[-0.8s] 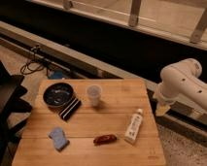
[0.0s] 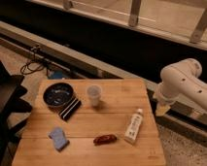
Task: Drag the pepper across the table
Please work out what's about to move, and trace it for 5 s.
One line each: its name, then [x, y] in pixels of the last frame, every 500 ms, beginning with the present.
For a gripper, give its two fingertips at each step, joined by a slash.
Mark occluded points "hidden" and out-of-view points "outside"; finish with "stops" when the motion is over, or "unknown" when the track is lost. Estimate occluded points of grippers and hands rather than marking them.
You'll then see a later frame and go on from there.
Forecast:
robot's right gripper: [159, 116]/[154, 97] [159, 116]/[154, 97] [159, 116]/[154, 97] [159, 116]/[154, 97] [159, 116]/[154, 97] [148, 117]/[142, 97] [142, 118]/[134, 99] [135, 120]/[126, 101] [130, 122]/[119, 104] [123, 125]/[111, 108] [120, 127]/[107, 111]

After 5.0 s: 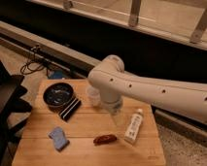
robot's right gripper: [120, 127]/[107, 111] [117, 128]/[103, 112] [115, 129]/[100, 114] [113, 129]/[96, 116] [112, 129]/[94, 117] [112, 129]/[93, 118] [113, 129]/[93, 119] [113, 128]/[93, 120] [114, 127]/[94, 121] stops

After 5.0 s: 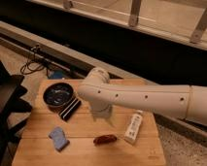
robot's right gripper: [115, 126]/[95, 121] [121, 130]/[102, 121] [128, 131]/[108, 123] [127, 134]/[106, 128] [127, 133]/[106, 129] [123, 132]/[103, 125] [115, 136]/[97, 127] [116, 139]/[97, 131] [114, 138]/[95, 132] [113, 137]/[94, 132] [111, 136]/[93, 132]

